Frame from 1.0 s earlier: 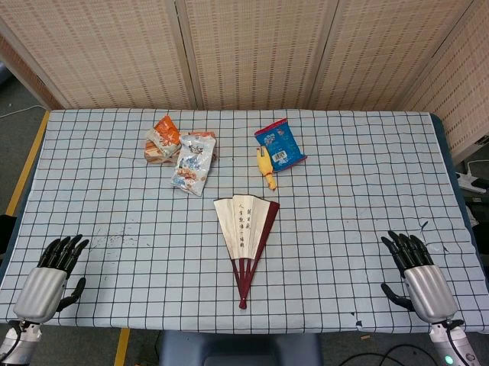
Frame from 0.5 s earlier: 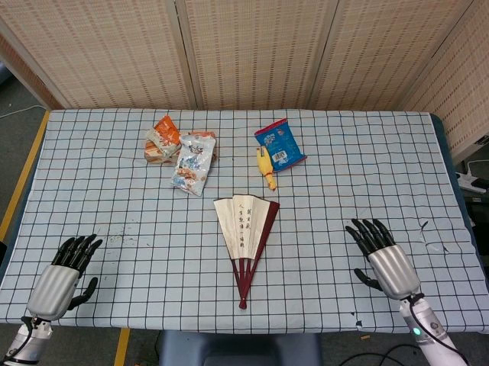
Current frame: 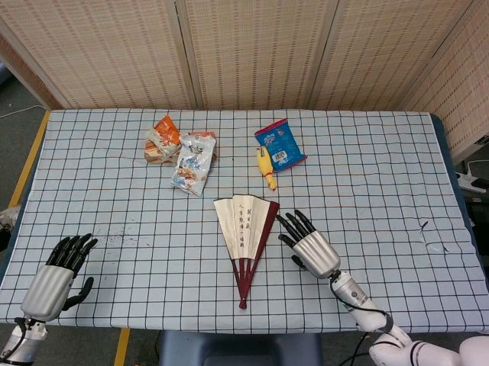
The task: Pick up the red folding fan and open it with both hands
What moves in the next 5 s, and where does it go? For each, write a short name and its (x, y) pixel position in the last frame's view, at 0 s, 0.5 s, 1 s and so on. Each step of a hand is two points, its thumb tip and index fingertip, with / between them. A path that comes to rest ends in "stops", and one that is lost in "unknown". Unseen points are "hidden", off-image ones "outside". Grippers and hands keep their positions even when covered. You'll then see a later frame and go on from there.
red folding fan: (245, 238) (245, 238) (240, 239) (237, 239) (225, 245) (200, 249) (184, 249) (181, 243) (194, 235) (209, 234) (210, 230)
left robot hand: (92, 278)/(96, 240) (87, 276)/(92, 239) (90, 276)/(96, 239) (92, 277)/(97, 240) (119, 275)/(129, 244) (158, 261)/(160, 223) (180, 261)/(182, 222) (178, 250)/(183, 232) (160, 240)/(170, 217) (152, 233)/(160, 210) (151, 257)/(164, 228)
right robot hand: (293, 257)/(280, 236) (271, 255)/(260, 238) (255, 253)/(246, 237) (250, 250)/(240, 235) (234, 249)/(230, 240) (209, 247)/(207, 240) (197, 244)/(194, 238) (194, 243)/(192, 236) (210, 233)/(209, 226) (226, 238)/(225, 231) (234, 236)/(231, 227)

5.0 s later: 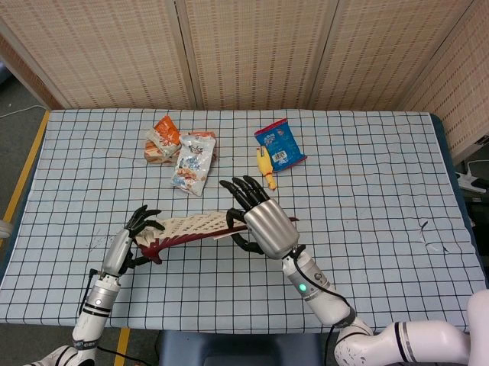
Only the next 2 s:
red folding fan: (210, 230) (214, 222) (223, 218) (243, 224) (264, 232)
left robot hand: (151, 257)/(164, 228) (147, 246)/(139, 229) (141, 239)/(126, 221) (136, 245)/(128, 215) (136, 256)/(134, 222)
right robot hand: (234, 236)/(231, 227) (248, 230)/(245, 223) (264, 233)/(261, 225) (289, 250)/(278, 233) (309, 264)/(286, 235)

